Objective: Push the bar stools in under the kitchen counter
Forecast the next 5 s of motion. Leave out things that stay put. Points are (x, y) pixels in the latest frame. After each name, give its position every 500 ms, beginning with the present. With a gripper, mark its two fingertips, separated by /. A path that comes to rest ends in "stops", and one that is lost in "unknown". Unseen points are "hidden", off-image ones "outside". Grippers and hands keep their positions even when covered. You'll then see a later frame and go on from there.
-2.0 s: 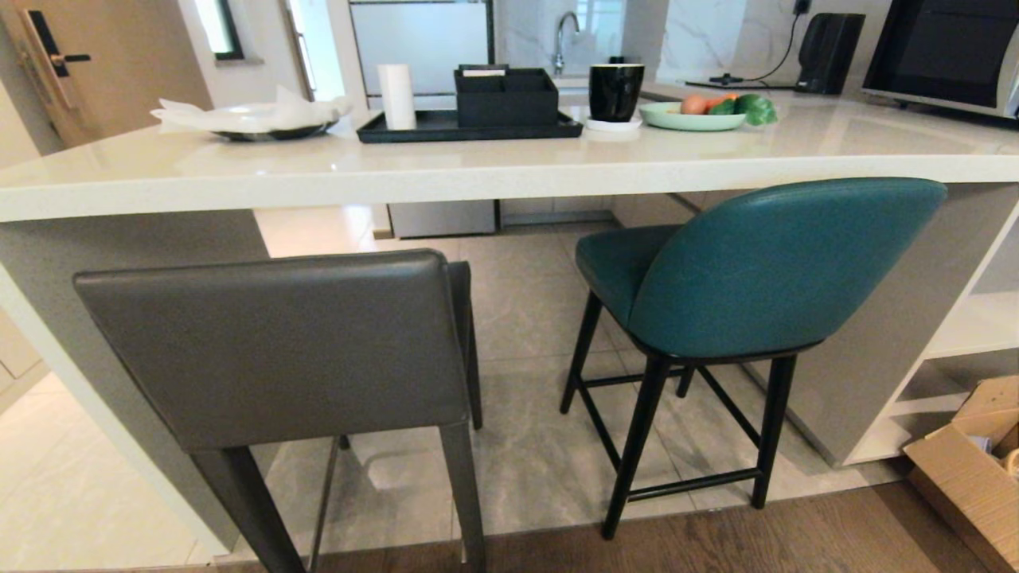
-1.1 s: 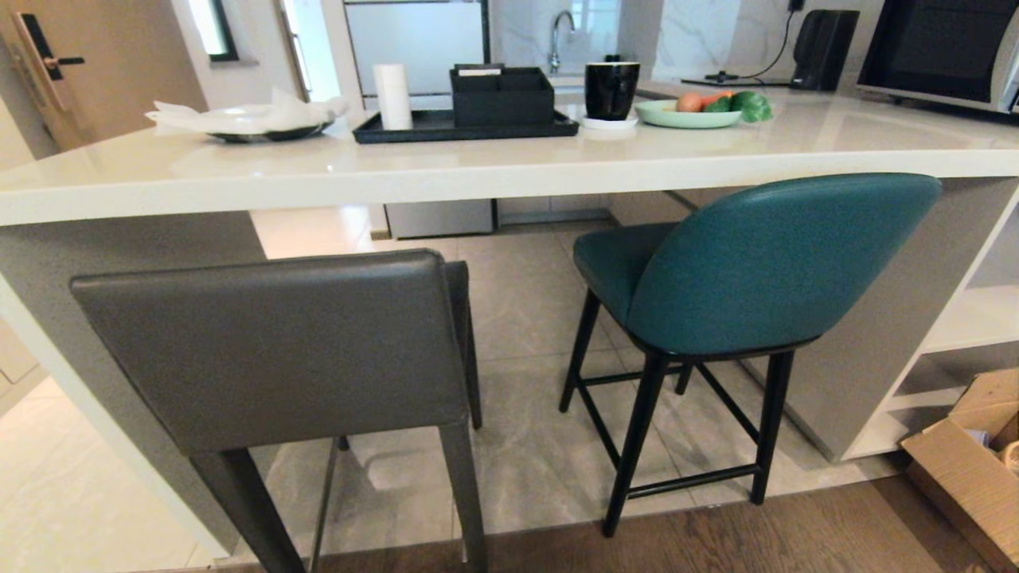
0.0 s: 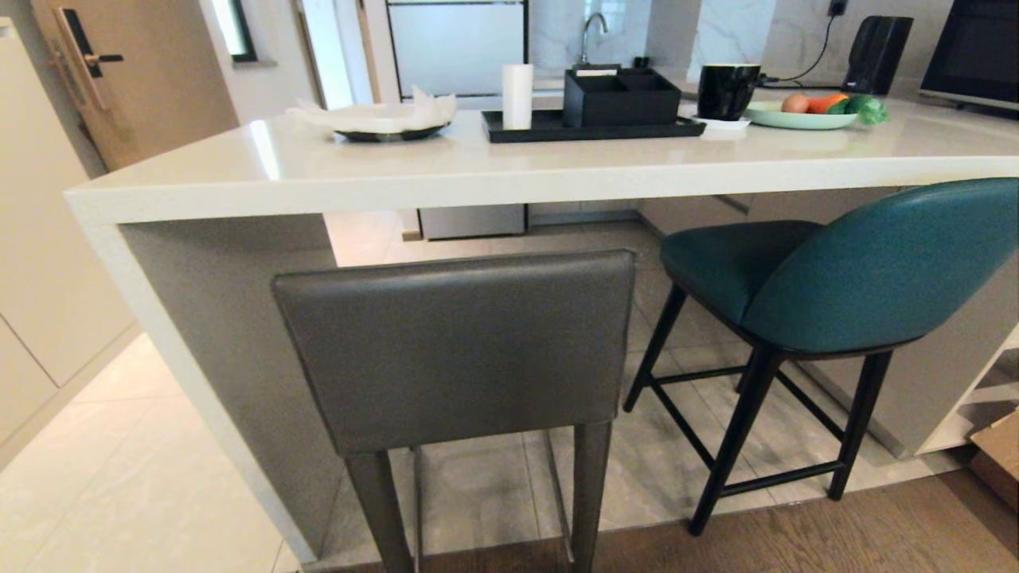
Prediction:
gray leather bar stool: (463, 385) (504, 384) (506, 384) (506, 384) (506, 384) (506, 384) (506, 384) (506, 382) (506, 377) (505, 376) (479, 376)
teal bar stool with black legs: (828, 323) (850, 323) stops
robot's left gripper: outside outside outside (138, 393)/(142, 392) (273, 344)/(275, 344) (325, 352)/(332, 352) (306, 348)/(344, 357) (333, 327)/(363, 355) (347, 302)/(370, 333) (354, 311)/(373, 344) (368, 318)/(383, 357)
robot's right gripper: outside outside outside (1003, 357)/(1005, 357) (850, 319)/(851, 319) (810, 315)/(815, 315) (769, 314)/(805, 305) (773, 341)/(776, 307) (743, 338)/(725, 297) (698, 330)/(684, 294) (643, 342)/(627, 304)

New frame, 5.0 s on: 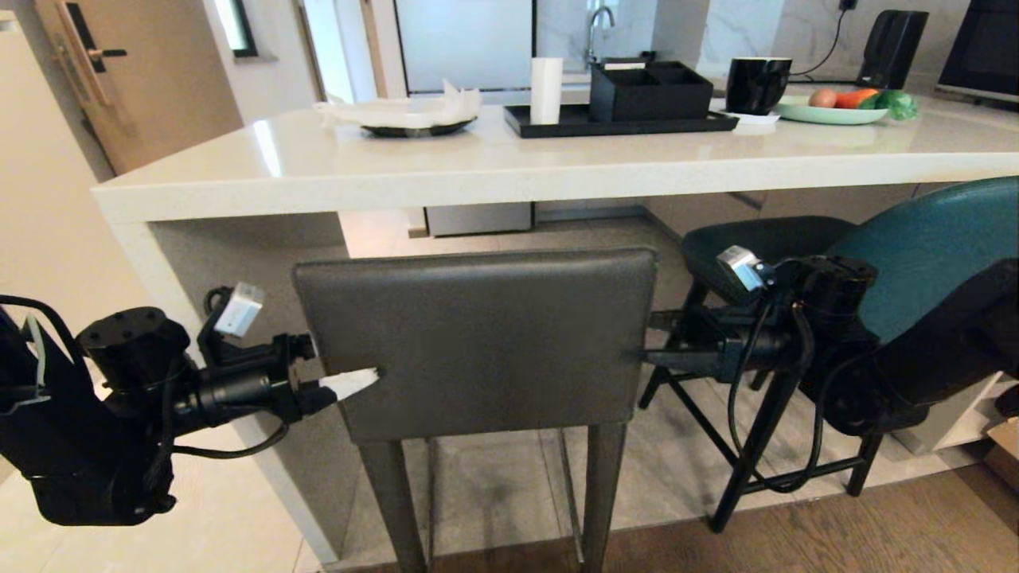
gray leather bar stool: (479, 376) (475, 378) (483, 382) (494, 386) (495, 387) (492, 382) (492, 382) (492, 383) (493, 389) (497, 395) (498, 398)
teal bar stool with black legs: (852, 323) (852, 323) (852, 323) (852, 323) (852, 323) (834, 291) (799, 264) (769, 239) (750, 226) stops
robot's left gripper: (368, 318)/(383, 357) (380, 322)/(395, 363) (404, 334)/(423, 377) (381, 336)/(403, 377) (389, 342)/(411, 386) (393, 342)/(414, 388) (395, 342)/(416, 390) (394, 343)/(415, 391) (394, 340)/(415, 389) (389, 335)/(411, 383) (375, 334)/(398, 378)
robot's right gripper: (643, 342)/(627, 304) (637, 333)/(628, 300) (628, 325)/(624, 294) (616, 329)/(612, 296) (614, 330)/(610, 296) (607, 330)/(605, 296) (607, 331)/(606, 297) (610, 331)/(608, 296) (612, 331)/(609, 295) (621, 349)/(617, 310) (637, 335)/(636, 301)

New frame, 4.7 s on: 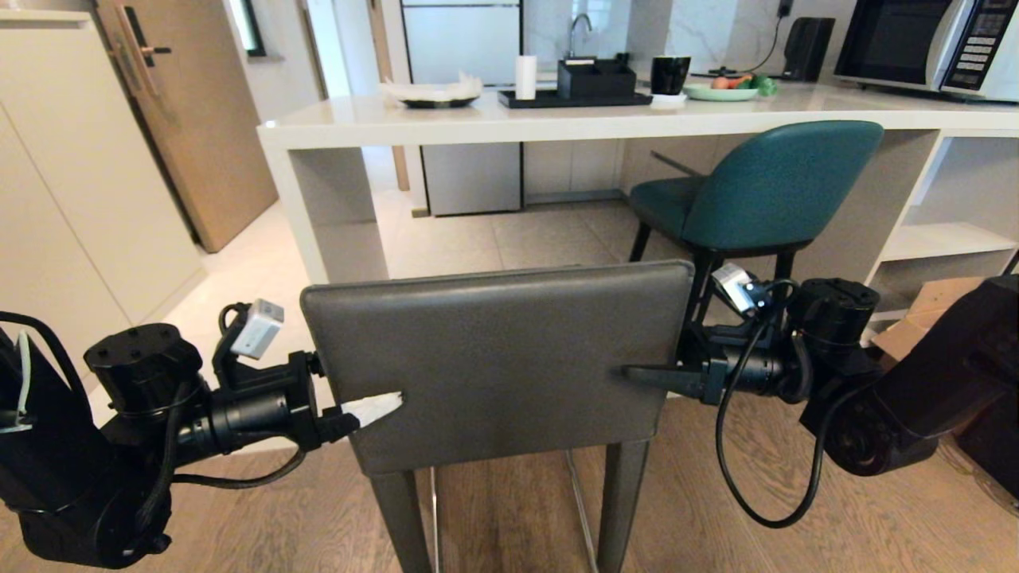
robot's left gripper: (389, 335)/(411, 382) (346, 337)/(370, 375) (311, 367)/(337, 408) (231, 318)/(291, 318) (192, 280)/(273, 265) (31, 276)/(136, 261) outside outside outside outside outside
robot's right gripper: (627, 356)/(623, 316) (669, 310)/(668, 285) (729, 317)/(731, 298) (802, 244)/(848, 252) (925, 177)/outside outside outside outside outside outside outside

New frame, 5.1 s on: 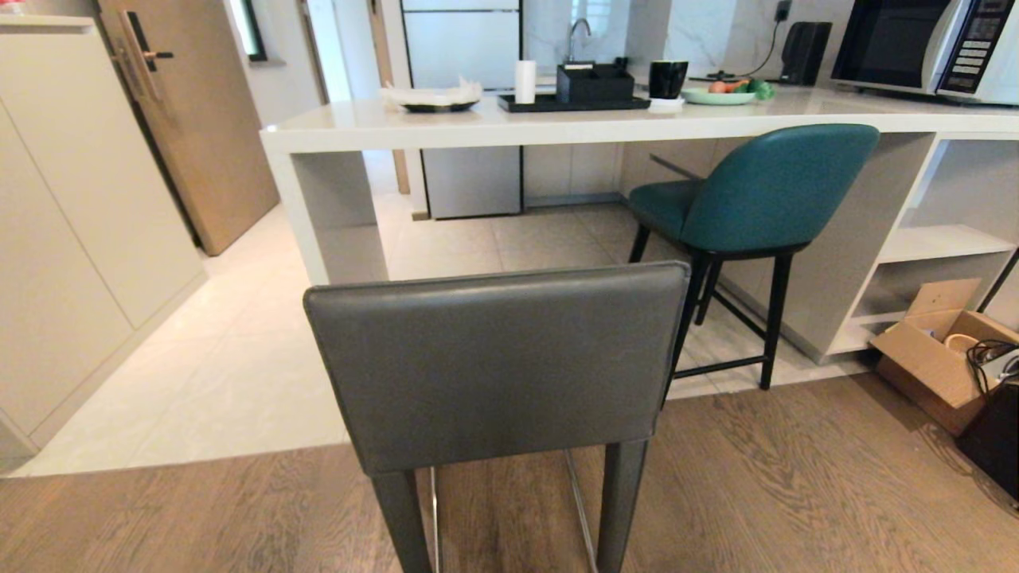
gray leather bar stool: (498, 398) (498, 398) (498, 398) (475, 399) (452, 399) (399, 399) (326, 398) (262, 397) (220, 395) (194, 395) (185, 401)
teal bar stool with black legs: (747, 228) (747, 228) (747, 228) (738, 230) (729, 233) (709, 235) (680, 236) (648, 236) (614, 237) (584, 237) (578, 240)

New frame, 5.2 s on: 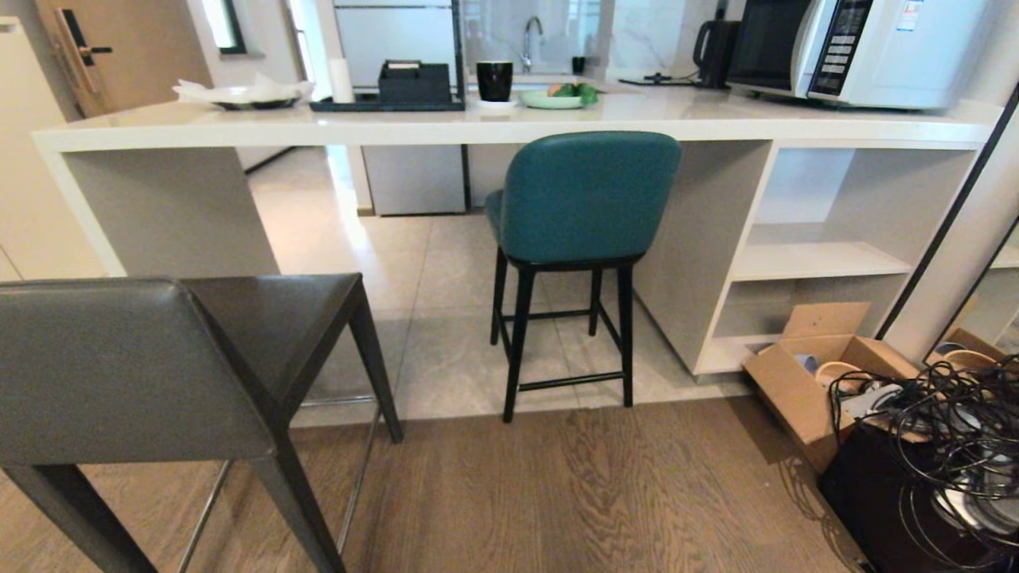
gray leather bar stool: (185, 404) (180, 418) (176, 431) (157, 433) (149, 436) (137, 451) (108, 481) (92, 514) (83, 541) (70, 561) (64, 567)
teal bar stool with black legs: (580, 242) (584, 249) (588, 257) (560, 258) (550, 259) (554, 269) (562, 291) (571, 322) (583, 360) (600, 401) (605, 414)

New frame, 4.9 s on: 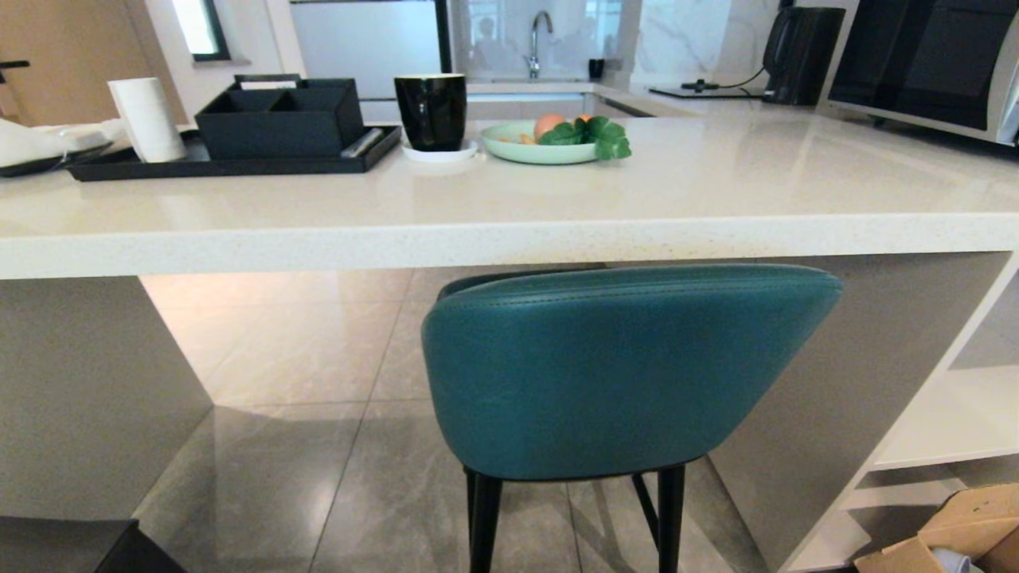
teal bar stool with black legs: (605, 414) (606, 414) (606, 414) (603, 414) (592, 415) (582, 417) (572, 417) (570, 417) (571, 416) (573, 414) (573, 406)
robot's left gripper: outside (13, 564)/(17, 565) (220, 336)/(223, 336) (357, 308)/(359, 308) (406, 338)/(408, 338) (422, 333)/(424, 333) (418, 333)/(420, 333) (393, 328)/(395, 328) (406, 322)/(408, 322) (423, 325)/(425, 326) (425, 326)/(427, 327)
robot's right gripper: outside outside (975, 396)/(976, 396) (844, 341)/(846, 341) (774, 314)/(775, 314) (733, 291)/(734, 291) (707, 308)/(708, 307) (719, 301)/(720, 301) (723, 310)/(724, 310) stops

